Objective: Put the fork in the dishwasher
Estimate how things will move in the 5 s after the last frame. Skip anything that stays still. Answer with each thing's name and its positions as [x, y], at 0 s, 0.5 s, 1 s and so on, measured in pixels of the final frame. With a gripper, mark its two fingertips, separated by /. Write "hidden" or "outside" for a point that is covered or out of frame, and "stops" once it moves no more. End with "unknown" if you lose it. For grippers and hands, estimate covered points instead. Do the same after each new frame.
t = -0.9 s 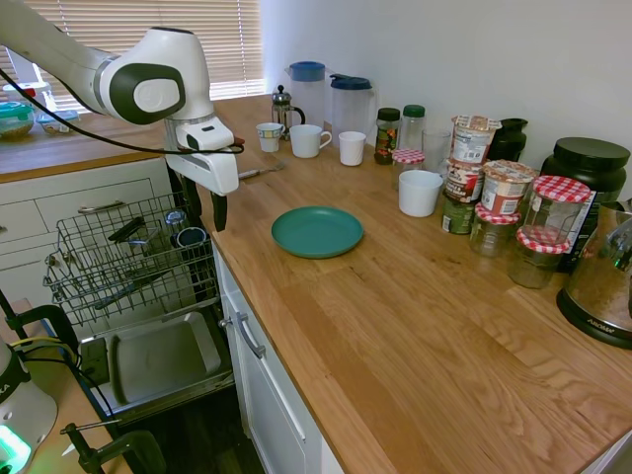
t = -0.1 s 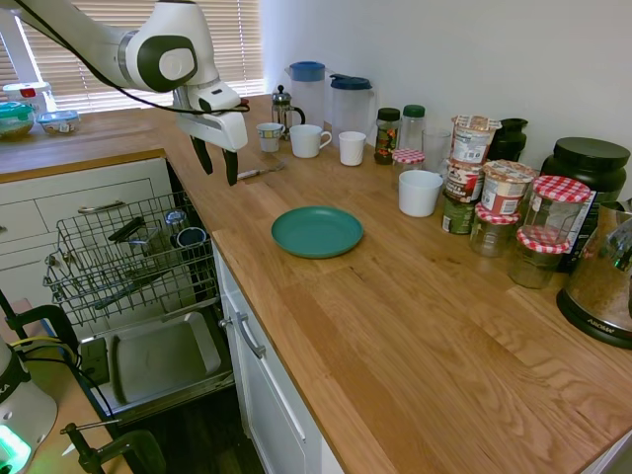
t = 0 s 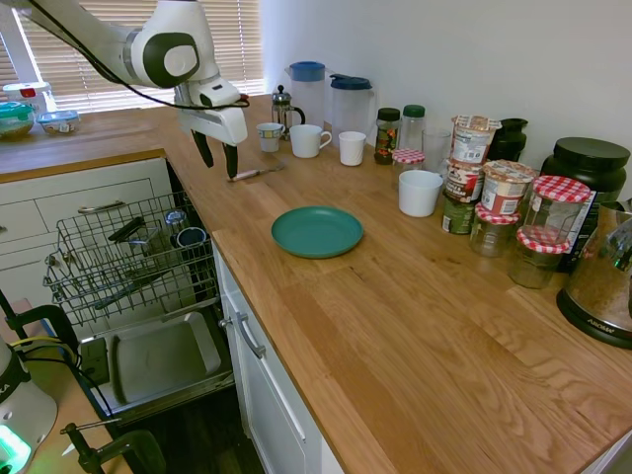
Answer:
fork with white handle: [256, 173] [256, 173] [256, 173] [256, 173] [256, 173] [256, 173] [256, 173] [242, 167] [217, 158] [196, 151] [170, 166]
gripper: [234, 177]/[213, 167] [245, 166]/[228, 157] [254, 173]/[241, 165] [261, 176]/[250, 168] [260, 177]/[249, 169] [258, 175]/[251, 170] [256, 174]/[253, 171] [256, 164]/[255, 163] [226, 151]/[225, 151] [193, 150]/[193, 149] [173, 165]/[173, 164]

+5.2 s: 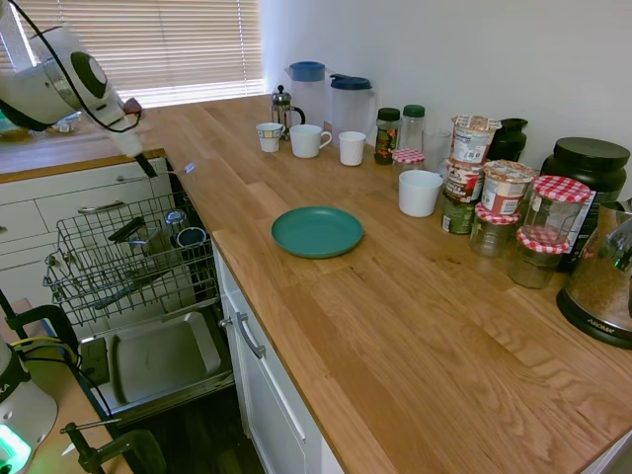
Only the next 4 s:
fork with white handle: [155, 175] [119, 197] [111, 213] [114, 225] [121, 236] [130, 249] [133, 260] [134, 267] [134, 271]
gripper: [154, 172]/[154, 171] [113, 197]/[113, 196] [105, 212]/[105, 211] [109, 223]/[108, 222] [118, 234]/[118, 233] [122, 252]/[121, 251] [127, 260]/[126, 259] [129, 270]/[128, 269] [130, 268]/[130, 266]

